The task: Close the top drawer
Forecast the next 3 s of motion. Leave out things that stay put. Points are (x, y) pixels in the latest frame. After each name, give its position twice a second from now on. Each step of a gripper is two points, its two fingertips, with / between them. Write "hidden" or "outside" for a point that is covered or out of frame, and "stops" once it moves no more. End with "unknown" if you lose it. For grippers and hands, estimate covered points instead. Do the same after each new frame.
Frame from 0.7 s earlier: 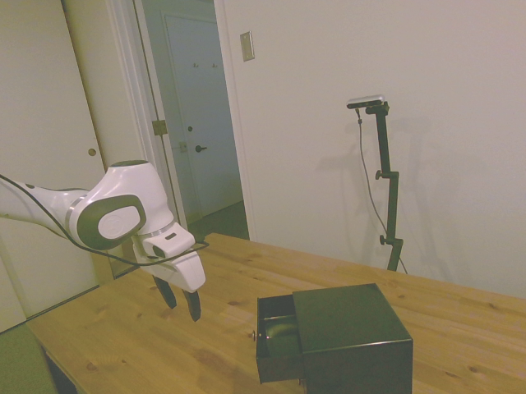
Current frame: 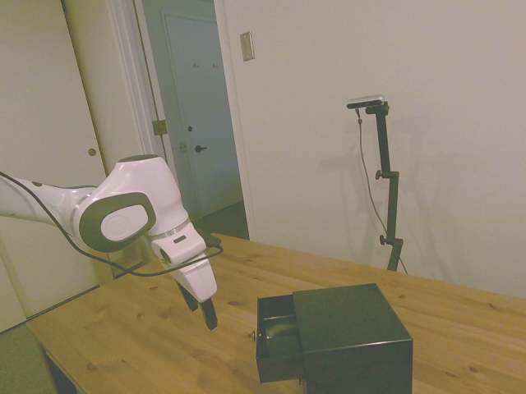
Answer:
black drawer with metal knob: (280, 337) (280, 337) (280, 337) (280, 337) (284, 337) (295, 337) (309, 337)
gripper: (212, 323)/(196, 306) (239, 327)/(224, 306) (247, 324)/(230, 303) (249, 322)/(235, 304) (251, 322)/(245, 311) (268, 321)/(268, 320) (292, 319)/(292, 319)

